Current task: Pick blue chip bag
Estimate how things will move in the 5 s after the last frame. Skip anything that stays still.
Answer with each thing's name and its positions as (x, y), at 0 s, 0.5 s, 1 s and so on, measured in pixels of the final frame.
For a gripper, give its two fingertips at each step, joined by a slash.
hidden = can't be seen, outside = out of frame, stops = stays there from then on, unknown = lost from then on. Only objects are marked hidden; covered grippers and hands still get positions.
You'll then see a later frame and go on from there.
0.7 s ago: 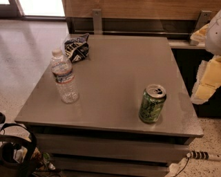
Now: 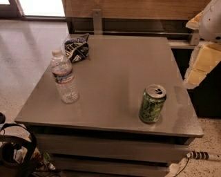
robot gripper with yellow fingers: (188, 86)/(187, 26) (160, 70)/(174, 16) (132, 58)/(154, 13) (112, 50)/(139, 14) (111, 47)/(138, 13) (96, 47)/(120, 14) (77, 51)/(97, 19) (70, 55)/(90, 26) (67, 59)/(87, 31) (67, 62)/(86, 36) (67, 63)/(85, 39)

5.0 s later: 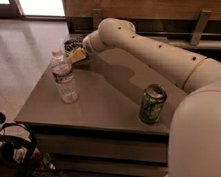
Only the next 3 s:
blue chip bag: (77, 48) (76, 48) (75, 48) (75, 47) (74, 48) (73, 39) (72, 30)
robot gripper with yellow fingers: (67, 63)/(85, 39) (69, 58)/(80, 43) (70, 53)/(74, 47) (70, 52)/(72, 48) (70, 51)/(72, 48) (70, 42)/(72, 39) (70, 33)/(72, 30)

